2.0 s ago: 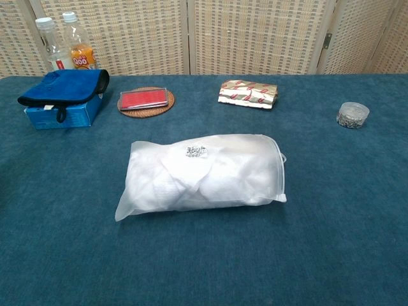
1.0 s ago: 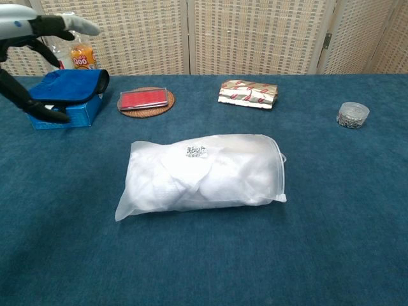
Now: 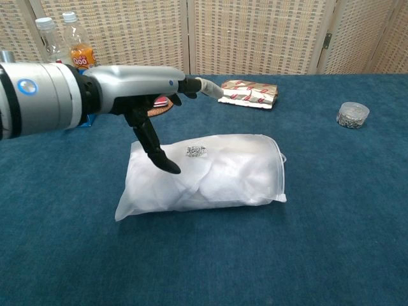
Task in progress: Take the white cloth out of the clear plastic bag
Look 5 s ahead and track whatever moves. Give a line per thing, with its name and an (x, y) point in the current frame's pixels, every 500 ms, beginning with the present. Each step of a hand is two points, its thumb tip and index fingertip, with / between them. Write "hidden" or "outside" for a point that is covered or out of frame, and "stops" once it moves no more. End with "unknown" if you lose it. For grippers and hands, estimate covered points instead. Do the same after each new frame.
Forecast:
clear plastic bag: (203, 174) (203, 174) (203, 174) (203, 174) (202, 175) (200, 176) (199, 177) (200, 175) (195, 160) (195, 142) (200, 125)
white cloth: (201, 174) (201, 174) (201, 174) (201, 174) (200, 175) (199, 176) (198, 177) (199, 175) (193, 161) (193, 143) (198, 127)
left robot hand: (179, 171)/(222, 96) (186, 188)/(224, 120) (184, 194)/(218, 132) (184, 197)/(214, 139) (182, 195)/(210, 138) (178, 196)/(206, 143) (176, 194)/(204, 150) (180, 187)/(203, 149) (175, 170)/(196, 131) (174, 152)/(195, 110) (176, 138)/(197, 91)
right robot hand: outside outside outside outside outside outside outside outside outside (395, 115)/(385, 75) (360, 113)/(352, 76)

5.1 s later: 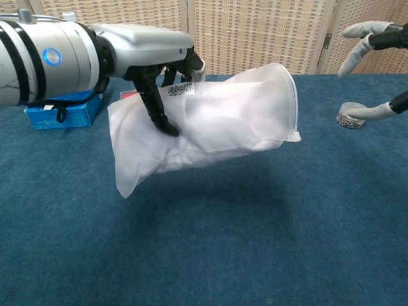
clear plastic bag: (201, 122) (208, 116) (213, 110) (214, 107) (212, 106) (210, 117) (214, 156) (224, 163) (237, 159) (238, 156) (240, 161)
white cloth: (199, 124) (206, 117) (210, 112) (211, 108) (210, 107) (209, 118) (214, 156) (225, 163) (237, 159) (239, 155) (240, 160)
left robot hand: (177, 135)/(198, 87) (183, 129)/(203, 78) (187, 123)/(209, 71) (189, 119)/(211, 67) (187, 118)/(208, 65) (181, 123)/(205, 70) (165, 135)/(202, 84) (154, 147)/(195, 93) (151, 150)/(190, 100) (155, 157)/(192, 109) (161, 177)/(196, 129)
right robot hand: (348, 113)/(340, 76) (317, 111)/(310, 73) (299, 112)/(292, 75) (291, 115)/(278, 81) (279, 105)/(271, 85) (275, 94)/(269, 86) (275, 94)/(270, 86) (287, 102)/(283, 95) (300, 97)/(296, 91) (296, 92)/(292, 86) (300, 105)/(296, 99)

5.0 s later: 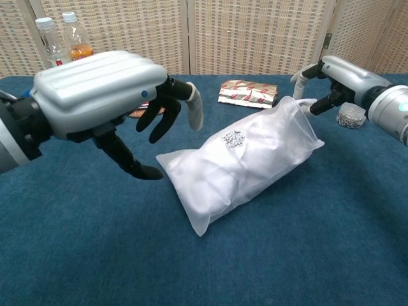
left robot hand: (161, 177)/(196, 129) (186, 194)/(233, 140) (210, 215)/(252, 169) (208, 220)/(241, 180) (207, 228)/(238, 191) (214, 227)/(243, 189) (213, 229)/(240, 194) (207, 230)/(231, 198) (204, 233)/(229, 196) (203, 228)/(224, 193) (204, 222)/(214, 196)
right robot hand: (300, 105)/(296, 99) (303, 105)/(300, 99) (307, 104)/(303, 99) (307, 105)/(304, 100) (309, 106)/(305, 101) (310, 107)/(307, 101) (311, 108)/(309, 103) (311, 109)/(308, 104) (310, 111)/(307, 105) stops

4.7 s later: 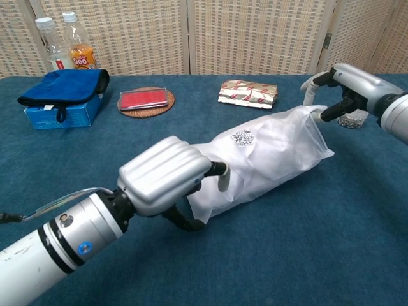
clear plastic bag: (244, 160) (245, 159) (245, 158) (245, 157) (244, 157) (243, 158) (242, 157) (241, 156) (242, 156) (240, 157) (229, 158)
left robot hand: (203, 224)/(222, 191) (204, 221)/(208, 199) (206, 213)/(211, 195) (209, 205)/(213, 192) (205, 201)/(206, 193) (202, 201)/(205, 190) (200, 196)/(206, 187) (195, 190)/(199, 188) (187, 186)/(190, 185) (164, 183)/(168, 182) (144, 180)/(147, 180)
right robot hand: (310, 112)/(307, 106) (310, 113)/(307, 108) (310, 115)/(307, 108) (310, 115)/(307, 109) (310, 116)/(307, 110) (310, 117)/(307, 111) (310, 115)/(306, 109) (309, 116)/(306, 110) (312, 119)/(308, 113) (321, 119)/(317, 113) (336, 113)/(332, 108)

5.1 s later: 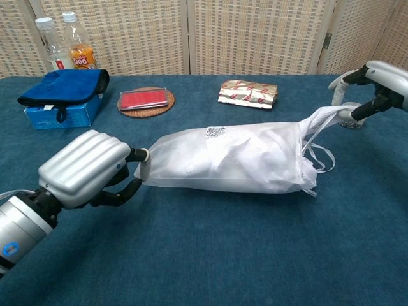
clear plastic bag: (226, 159) (205, 147) (179, 142) (157, 141) (134, 130) (117, 124) (113, 119) (115, 135) stops
white cloth: (250, 157) (268, 146) (303, 136) (325, 140) (333, 138) (345, 139) (347, 144) (337, 152) stops
left robot hand: (140, 180)/(143, 180) (122, 165)/(124, 164) (97, 158)/(99, 157) (78, 148)/(81, 148) (54, 126)/(58, 125) (35, 117)/(39, 117) (31, 104)/(35, 103) (31, 129)/(43, 46) (8, 105)/(17, 48) outside outside
right robot hand: (339, 112)/(335, 106) (363, 93)/(359, 87) (393, 73)/(388, 67) (407, 66)/(404, 60) outside outside outside outside outside outside outside

